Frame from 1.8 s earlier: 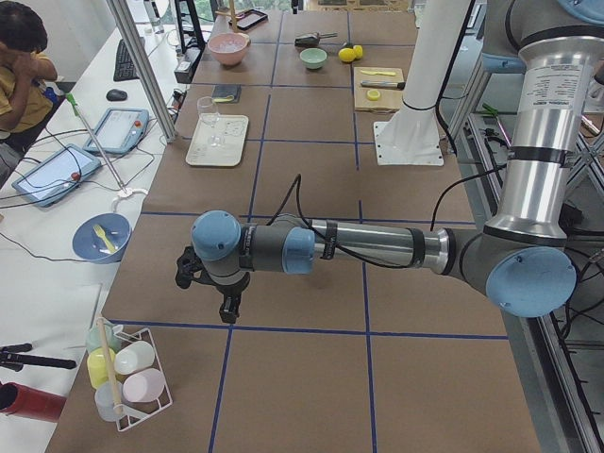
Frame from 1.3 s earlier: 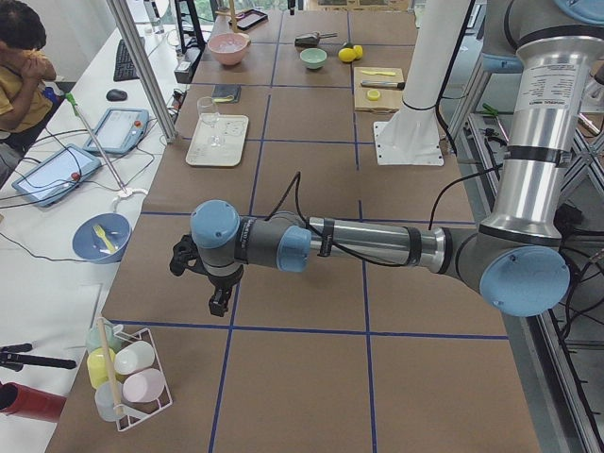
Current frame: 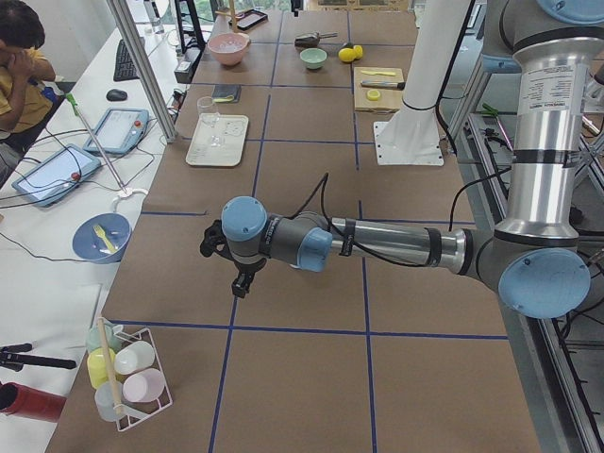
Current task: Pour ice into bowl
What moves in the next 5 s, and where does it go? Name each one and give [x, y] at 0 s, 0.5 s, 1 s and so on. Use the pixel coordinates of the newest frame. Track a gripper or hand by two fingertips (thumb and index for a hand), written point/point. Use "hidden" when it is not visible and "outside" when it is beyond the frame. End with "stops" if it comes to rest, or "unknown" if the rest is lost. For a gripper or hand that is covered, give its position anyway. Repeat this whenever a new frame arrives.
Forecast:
green bowl: [313, 59] [313, 59] [313, 59] [313, 59] [313, 59] [311, 57] [307, 55] [298, 56] [298, 80] [298, 106] [301, 135]
hand on the left: [14, 55]/[20, 50] [23, 58]/[27, 53] [34, 62]/[37, 56] [43, 65]/[45, 59] [39, 64]/[41, 59] [46, 75]/[49, 71] [61, 95]/[67, 94] [46, 112]/[53, 113] [46, 113]/[52, 114] [48, 110]/[54, 112] [55, 103]/[61, 102]
hand on the right: [27, 55]/[22, 52] [32, 57]/[27, 54] [38, 59]/[32, 56] [41, 59]/[36, 57] [41, 59]/[35, 58] [33, 59]/[27, 58] [20, 59]/[14, 57] [35, 43]/[33, 39] [38, 40]/[37, 35] [45, 48]/[45, 44] [58, 72]/[62, 74]
robot's left gripper: [246, 289]/[261, 260] [248, 276]/[264, 248] [246, 273]/[263, 245] [246, 272]/[263, 245] [246, 272]/[263, 244] [246, 272]/[263, 243] [246, 272]/[262, 243] [246, 272]/[262, 243] [246, 272]/[262, 243] [246, 268]/[264, 240] [248, 258]/[266, 233]
robot's right gripper: [297, 22]/[294, 18] [302, 31]/[300, 27] [307, 46]/[305, 41] [309, 56]/[309, 50] [312, 61]/[311, 56] [311, 60]/[311, 59] [308, 57]/[308, 56] [299, 59]/[299, 59] [297, 77]/[297, 77] [301, 113]/[301, 113] [304, 144]/[304, 144]

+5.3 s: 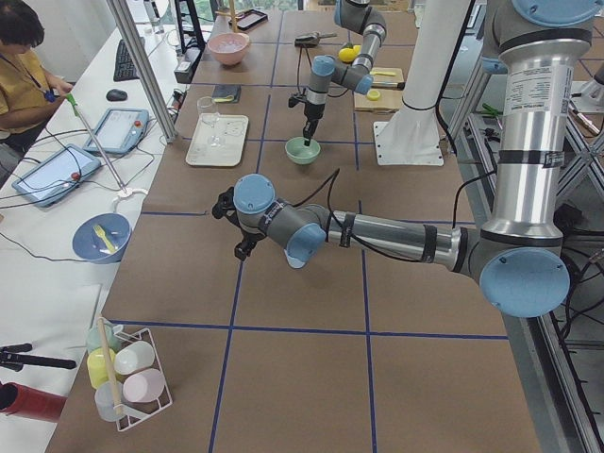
robot's left gripper: [247, 254]/[266, 230] [241, 255]/[261, 232] [240, 250]/[259, 229] [247, 236]/[265, 217] [269, 240]/[280, 218] [285, 246]/[293, 222] [298, 248]/[303, 225] [308, 255]/[310, 232] [309, 261]/[311, 238] [308, 264]/[310, 242] [305, 263]/[307, 241]
robot's right gripper: [306, 149]/[307, 148] [306, 150]/[308, 148] [301, 134]/[307, 129] [291, 94]/[298, 91] [284, 78]/[292, 76] [283, 74]/[290, 71] stops

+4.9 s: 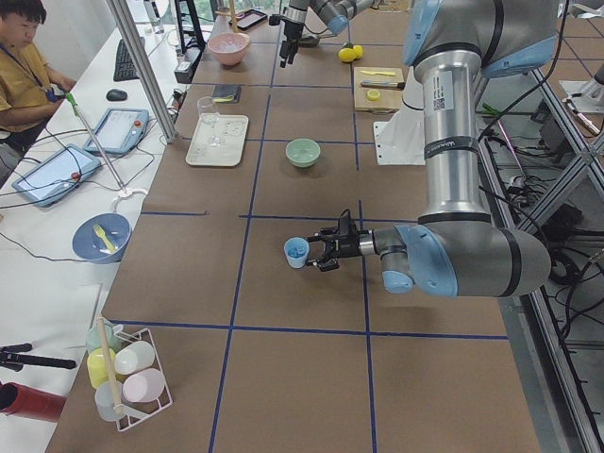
light blue cup: [296, 253] [296, 253] [295, 253] [293, 252] [290, 251] [290, 229] [291, 191] [294, 169] [296, 148] stops
hand on the left: [58, 102]/[64, 98] [52, 108]/[59, 105] [49, 112]/[55, 111] stops
robot's left gripper: [305, 263]/[307, 241] [303, 265]/[305, 244] [296, 267]/[296, 245] [287, 270]/[287, 248] [284, 268]/[284, 251] [280, 244]/[284, 229] [279, 200]/[288, 192] [282, 169]/[291, 166] [284, 150]/[292, 155] [284, 141]/[291, 154] [284, 141]/[287, 158]
robot's right gripper: [283, 72]/[290, 69] [284, 71]/[291, 68] [283, 69]/[290, 67] [283, 69]/[290, 66] [283, 69]/[290, 66] [282, 67]/[289, 65] [278, 61]/[286, 59] [279, 55]/[286, 52] [281, 54]/[289, 51] stops

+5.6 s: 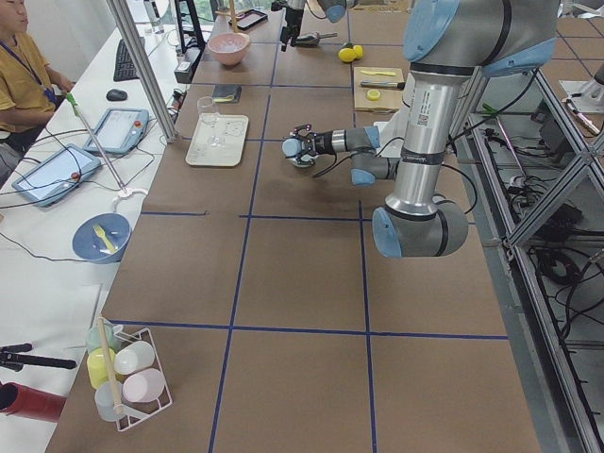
light blue cup: [293, 147] [293, 143] [291, 148] [291, 154] [291, 161] [292, 173] [293, 202] [294, 231] [291, 247] [285, 251] [281, 254]
hand on the left: [48, 112]/[55, 111] [48, 112]/[55, 111] [48, 112]/[55, 111] [48, 112]/[55, 111] [48, 112]/[55, 111] [49, 109]/[56, 108] [52, 96]/[59, 97] [55, 84]/[62, 87] [59, 77]/[66, 81] [62, 77]/[71, 82] [64, 83]/[72, 87]
robot's left gripper: [283, 140]/[285, 157] [282, 134]/[285, 152] [280, 145]/[284, 158] [280, 153]/[285, 159] [281, 161]/[285, 159] [283, 184]/[287, 176] [284, 224]/[287, 212] [285, 249]/[288, 235] [286, 264]/[289, 250] [279, 264]/[281, 250] [274, 269]/[276, 253]

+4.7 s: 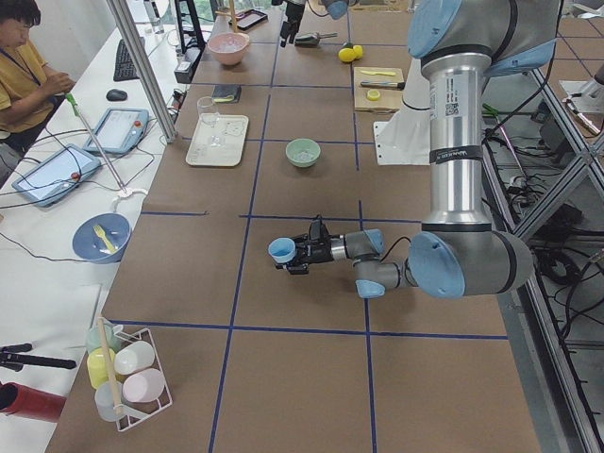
hand on the left: [64, 76]/[73, 82] [64, 88]/[71, 91] stops
robot's left gripper: [275, 266]/[277, 251] [274, 268]/[275, 253] [273, 268]/[275, 253] [274, 269]/[275, 253] [276, 267]/[280, 246] [283, 267]/[288, 248] [294, 272]/[303, 253] [304, 272]/[320, 258] [295, 290]/[316, 282] [251, 298]/[275, 285] [211, 277]/[232, 256]
robot's right gripper: [283, 52]/[291, 48] [283, 52]/[290, 48] [283, 52]/[290, 48] [283, 52]/[290, 48] [283, 51]/[291, 48] [283, 51]/[291, 48] [283, 51]/[291, 48] [283, 51]/[291, 48] [282, 52]/[290, 50] [290, 70]/[297, 68] [305, 98]/[311, 93]

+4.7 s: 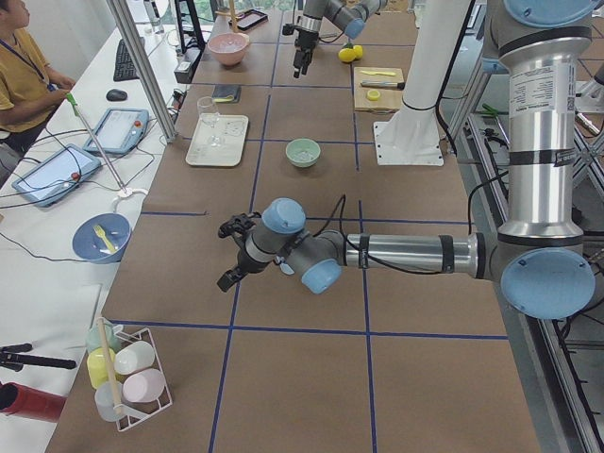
green bowl: [303, 153] [303, 153] [303, 154] [303, 155] [303, 156] [302, 152] [302, 148] [301, 143] [302, 108] [303, 80] [305, 66]
robot's left gripper: [226, 289]/[250, 273] [214, 270]/[230, 245] [220, 269]/[233, 242] [220, 269]/[233, 241] [220, 269]/[233, 241] [220, 268]/[233, 241] [220, 267]/[233, 240] [220, 266]/[233, 239] [221, 264]/[234, 237] [221, 258]/[235, 231] [221, 256]/[235, 229]
robot's right gripper: [296, 82]/[303, 79] [309, 113]/[314, 106] [301, 147]/[308, 137] [297, 155]/[304, 146] [296, 153]/[303, 144] [298, 152]/[304, 144] [301, 153]/[304, 148] [305, 140]/[306, 139] [305, 103]/[306, 102] [305, 72]/[305, 72] [305, 61]/[305, 61]

